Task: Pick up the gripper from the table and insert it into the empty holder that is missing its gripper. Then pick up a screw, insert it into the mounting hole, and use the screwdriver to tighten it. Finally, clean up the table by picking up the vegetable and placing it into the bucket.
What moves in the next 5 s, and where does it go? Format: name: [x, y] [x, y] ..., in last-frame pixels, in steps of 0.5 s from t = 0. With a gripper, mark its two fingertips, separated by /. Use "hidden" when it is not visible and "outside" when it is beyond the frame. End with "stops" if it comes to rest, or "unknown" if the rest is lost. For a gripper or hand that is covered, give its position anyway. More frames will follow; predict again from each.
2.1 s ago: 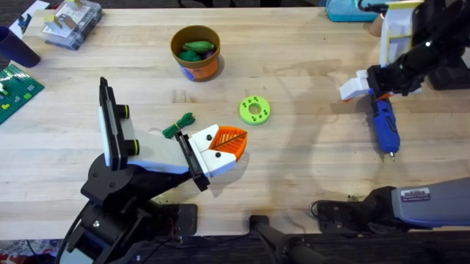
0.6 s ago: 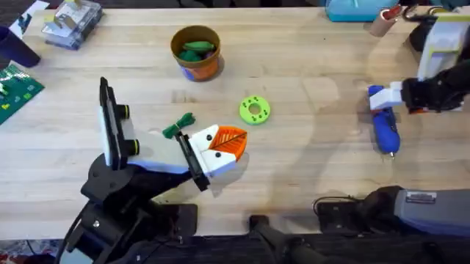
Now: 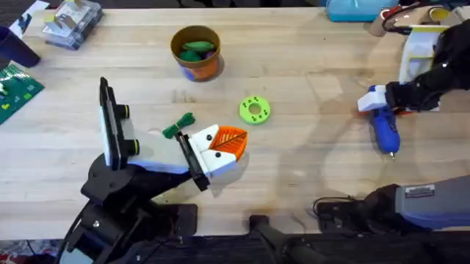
blue electric screwdriver: [384, 120] [384, 120] [386, 116] [405, 97] [437, 70] [410, 56] [344, 51] [278, 45] [245, 43] [227, 44] [220, 54]
robot's right gripper: [363, 112]/[394, 113] [365, 111]/[392, 112] [378, 112]/[378, 112] [408, 84]/[408, 84] [440, 48]/[440, 48] [443, 14]/[443, 14] [334, 25]/[334, 25] [271, 22]/[271, 22] [229, 19]/[229, 19] [209, 17]/[209, 17] [203, 39]/[203, 39]

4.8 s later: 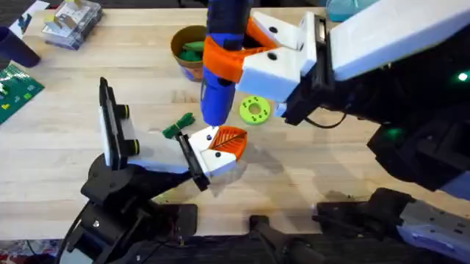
blue electric screwdriver: [222, 53] [216, 56] [210, 59] [210, 60] [210, 61] [210, 61] [210, 61] [210, 61] [209, 61] [209, 64] [208, 69]
robot's right gripper: [205, 37]/[205, 37] [199, 44]/[199, 44] [192, 50]/[192, 50] [193, 56]/[193, 56] [193, 56]/[193, 56] [193, 55]/[193, 55] [193, 55]/[193, 55] [193, 56]/[193, 56] [193, 56]/[193, 56] [191, 62]/[191, 62] [191, 64]/[191, 64]

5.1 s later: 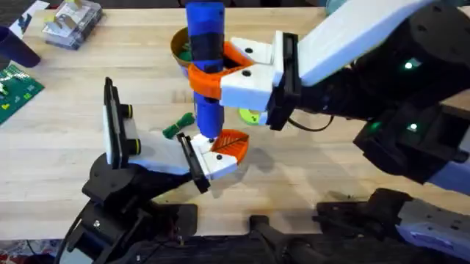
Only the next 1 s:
blue electric screwdriver: [208, 70] [221, 42] [237, 33]
robot's right gripper: [191, 65]/[191, 65] [194, 31]/[194, 31] outside

